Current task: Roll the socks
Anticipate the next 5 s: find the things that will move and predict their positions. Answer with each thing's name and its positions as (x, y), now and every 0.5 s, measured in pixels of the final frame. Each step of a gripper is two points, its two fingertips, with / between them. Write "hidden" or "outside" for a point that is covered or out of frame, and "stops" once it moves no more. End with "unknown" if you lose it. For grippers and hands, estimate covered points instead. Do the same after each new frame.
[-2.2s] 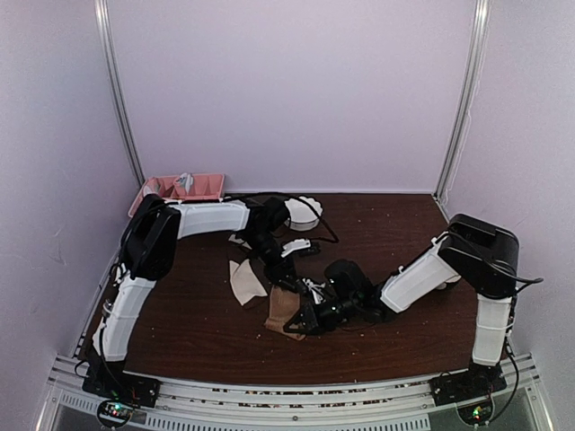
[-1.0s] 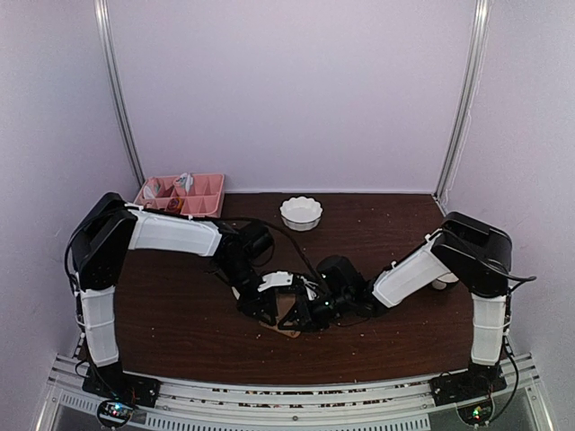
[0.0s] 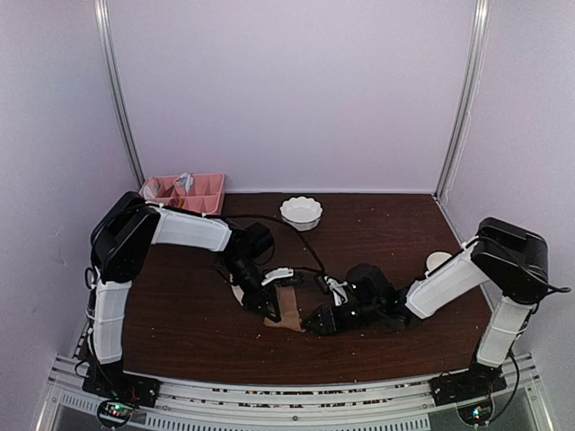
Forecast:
left gripper: (275, 322)/(280, 320) (274, 322)/(280, 319) (273, 323)/(278, 320) (270, 324)/(275, 321) (268, 324)/(273, 321) (266, 323)/(272, 320) (259, 313)/(266, 309) (255, 309)/(263, 304) (258, 318)/(265, 314) (261, 325)/(267, 322) (263, 328)/(269, 324)
right gripper: (301, 323)/(305, 328) (333, 288)/(344, 310) (327, 291)/(347, 315) (299, 320)/(319, 336) (288, 335)/(300, 347) (284, 334)/(296, 347) (278, 329)/(289, 339) (275, 325)/(283, 331) (276, 324)/(282, 329) stops

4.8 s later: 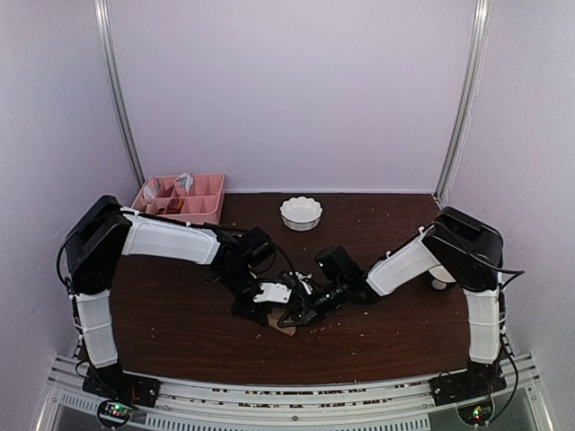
right gripper: (278, 322)/(280, 327) (278, 322)/(280, 327) (277, 321)/(279, 326) (277, 321)/(279, 326) (278, 321)/(281, 325) (285, 320)/(288, 325) (310, 310)/(316, 319) (330, 291)/(348, 314) (306, 325)/(328, 340) (282, 322)/(293, 329) (277, 320)/(283, 324)

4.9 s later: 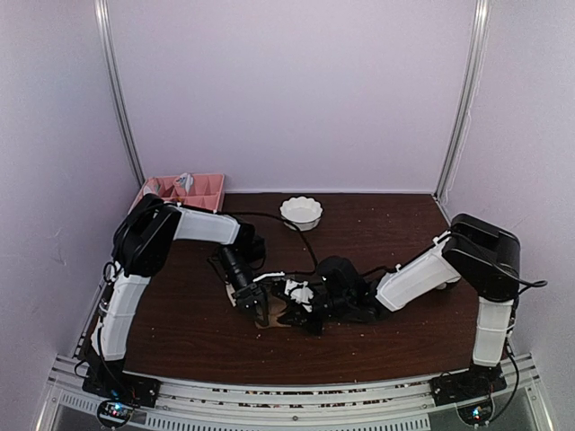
left gripper: (262, 326)/(268, 324) (258, 311)/(265, 307) (255, 291)/(263, 287) (251, 271)/(261, 266) (249, 266)/(259, 262) (251, 335)/(259, 333) (263, 331)/(270, 328) (267, 328)/(274, 326) (272, 321)/(278, 318) stops
right gripper: (277, 320)/(283, 324) (282, 321)/(286, 326) (282, 322)/(286, 327) (283, 323)/(286, 327) (283, 323)/(285, 327) (280, 321)/(283, 326) (279, 321)/(281, 325) (279, 320)/(282, 325) (286, 314)/(290, 320) (311, 303)/(317, 310) (334, 307)/(350, 325)

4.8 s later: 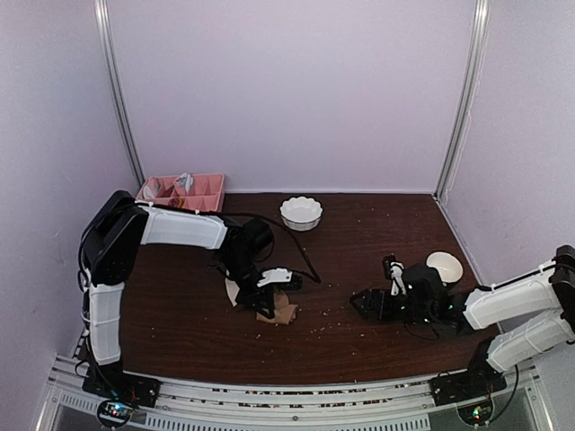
brown sock: (278, 309) (276, 313) (274, 315) (273, 316) (271, 317) (269, 314) (270, 314) (274, 316) (278, 317) (282, 317) (294, 309)
left gripper: (270, 319)/(274, 316) (268, 323)/(273, 320) (266, 324)/(271, 321) (263, 323)/(268, 320) (255, 312)/(260, 307) (241, 291)/(248, 288) (236, 314)/(244, 311) (253, 324)/(260, 321) (261, 324)/(268, 321) (267, 321)/(274, 318) (284, 316)/(290, 313)
right gripper: (350, 299)/(364, 318) (301, 324)/(322, 340) (278, 333)/(298, 347) (275, 329)/(291, 344) (273, 326)/(285, 335) (270, 323)/(276, 327) (269, 319)/(272, 323) (272, 319)/(274, 323) (274, 319)/(276, 324) (279, 319)/(282, 323) (290, 305)/(295, 310)

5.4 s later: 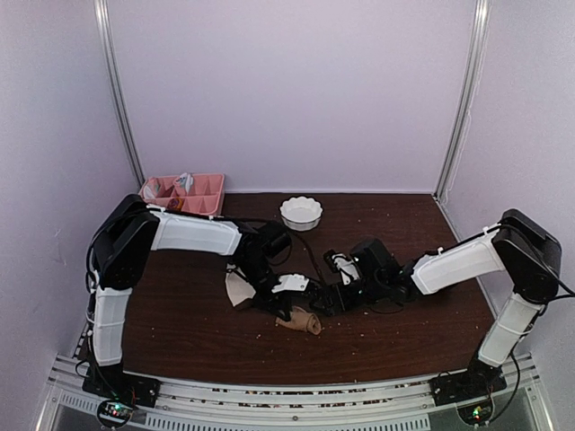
brown sock: (299, 320) (297, 318) (294, 317) (292, 316) (289, 317) hidden (280, 323) (270, 313) (261, 300) (262, 296) (267, 286)
left gripper: (286, 321)/(291, 319) (283, 320)/(289, 317) (282, 319)/(287, 316) (280, 319)/(286, 317) (276, 322)/(282, 320) (262, 304)/(270, 302) (237, 256)/(246, 254) (235, 273)/(242, 271) (245, 301)/(251, 299) (248, 297)/(254, 294) (256, 295)/(262, 292)
right gripper: (310, 304)/(316, 311) (334, 297)/(348, 314) (324, 323)/(342, 341) (294, 346)/(311, 358) (279, 332)/(293, 343) (280, 326)/(292, 335) (285, 328)/(291, 333) (274, 316)/(278, 321) (264, 299)/(267, 304) (261, 292)/(264, 298) (278, 279)/(282, 285)

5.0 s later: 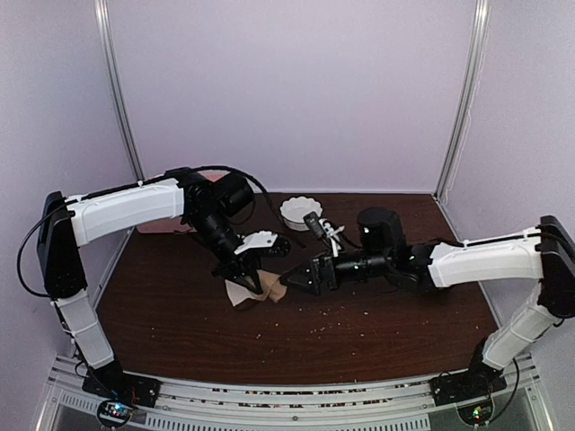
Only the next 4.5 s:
brown sock: (268, 286) (270, 268) (271, 265) (270, 264) (270, 259) (270, 248) (268, 243) (264, 248) hidden (270, 230)
left gripper: (257, 295)/(262, 292) (261, 280)/(267, 277) (264, 278)/(270, 274) (263, 278)/(268, 274) (257, 273)/(264, 270) (250, 265)/(258, 262) (249, 260)/(258, 257) (247, 261)/(258, 257) (245, 262)/(255, 258) (254, 251)/(262, 247)
right gripper: (279, 278)/(283, 284) (370, 247)/(382, 279) (304, 247)/(331, 279) (281, 255)/(294, 270) (268, 254)/(271, 260) (269, 241)/(271, 246) (266, 235)/(269, 240) (264, 242)/(267, 248) (260, 245)/(263, 252) (267, 235)/(270, 240)

